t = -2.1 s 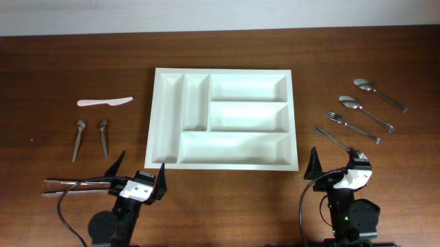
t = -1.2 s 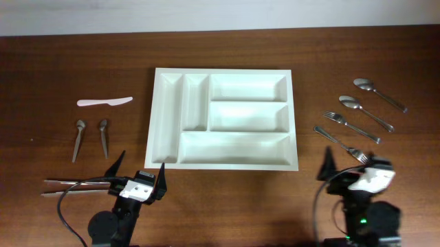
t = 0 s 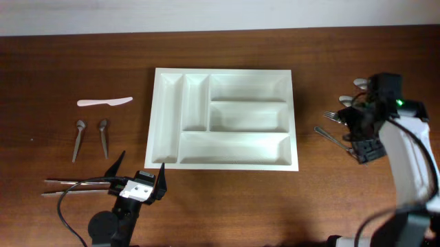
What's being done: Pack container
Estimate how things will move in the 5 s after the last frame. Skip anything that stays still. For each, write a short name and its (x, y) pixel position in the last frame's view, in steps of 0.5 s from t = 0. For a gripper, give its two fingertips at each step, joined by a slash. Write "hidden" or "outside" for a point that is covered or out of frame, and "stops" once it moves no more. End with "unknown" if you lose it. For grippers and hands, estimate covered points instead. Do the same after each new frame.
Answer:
metal fork: (342, 145) (342, 145) (342, 145) (342, 145) (342, 145) (343, 137) (344, 118) (345, 98) (280, 98) (255, 114) (251, 123)
robot's right gripper: (345, 124)/(359, 155) (346, 125)/(343, 155) (349, 132)/(344, 160) (349, 140)/(344, 166) (343, 132)/(339, 158) (340, 142)/(339, 149) (339, 149)/(339, 149) (345, 104)/(345, 104) (276, 99)/(276, 99) (252, 116)/(252, 118) (259, 102)/(266, 126)

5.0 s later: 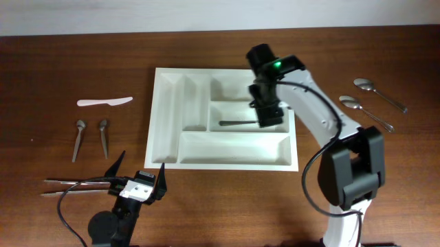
metal fork: hidden (351, 127) (351, 127) (351, 127) (351, 127) (351, 127) (351, 128) (345, 121) (299, 122) (253, 124) (243, 124)
robot's right gripper: (259, 102)/(266, 126) (346, 105)/(345, 133) (356, 115)/(350, 140) (365, 117)/(359, 141) (358, 122)/(352, 146) (353, 116)/(347, 141) (349, 130)/(348, 131) (343, 123)/(343, 123) (288, 101)/(288, 102) (257, 111)/(258, 113) (310, 84)/(316, 113)

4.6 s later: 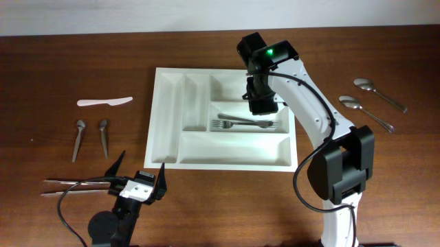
robot's right gripper: (257, 107)/(258, 113) (346, 83)/(347, 113) (376, 102)/(368, 126) (373, 101)/(362, 124) (368, 106)/(358, 128) (364, 114)/(361, 120) (363, 112)/(363, 112) (336, 74)/(336, 88) (369, 101)/(364, 117) (364, 104)/(358, 120) (362, 107)/(356, 122)

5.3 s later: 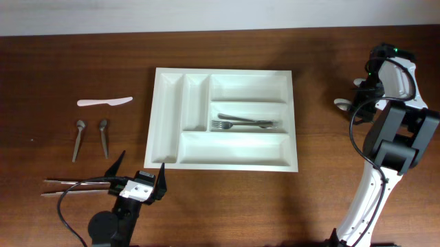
large metal spoon: (360, 115) (360, 115) (360, 115) (356, 113) (353, 110) (353, 110) (353, 110) (353, 109) (351, 97) (320, 86) (266, 79)
robot's right gripper: (361, 109)/(355, 124) (359, 115)/(357, 119) (358, 117)/(358, 117) (360, 107)/(360, 107) (324, 73)/(324, 85) (368, 86)/(367, 105) (350, 100)/(350, 118) (348, 106)/(348, 112) (349, 114)/(349, 114) (310, 75)/(310, 75) (257, 81)/(257, 81)

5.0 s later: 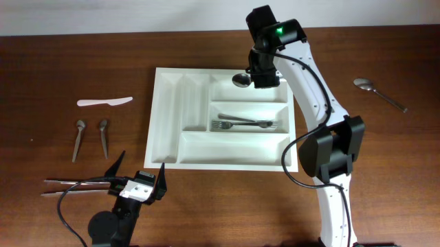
large metal spoon: (263, 78) (247, 91) stops
large metal spoon: (378, 94) (378, 94) (378, 94) (378, 94) (378, 94) (379, 96) (369, 91) (356, 84) (328, 79) (255, 87) (242, 98)
robot's right gripper: (257, 81)/(257, 82) (256, 81)/(257, 87) (377, 66)/(372, 95) (396, 86)/(387, 112) (387, 88)/(378, 111) (383, 100)/(375, 120) (381, 111)/(380, 114) (381, 109)/(380, 110) (333, 76)/(333, 77) (261, 85)/(262, 86) (277, 64)/(283, 90)

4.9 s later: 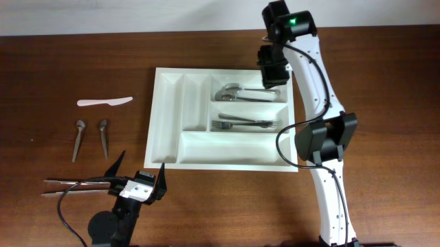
robot's left gripper: (125, 153)/(161, 164) (125, 153)/(161, 164) (111, 156)/(149, 158) (114, 171)/(140, 155) (91, 211)/(95, 174) (91, 213)/(90, 181) (89, 202)/(91, 171) (93, 205)/(95, 175) (94, 206)/(96, 175) (94, 204)/(95, 175) (94, 189)/(94, 188)
robot's right gripper: (264, 71)/(267, 88) (383, 80)/(398, 106) (374, 81)/(398, 103) stops

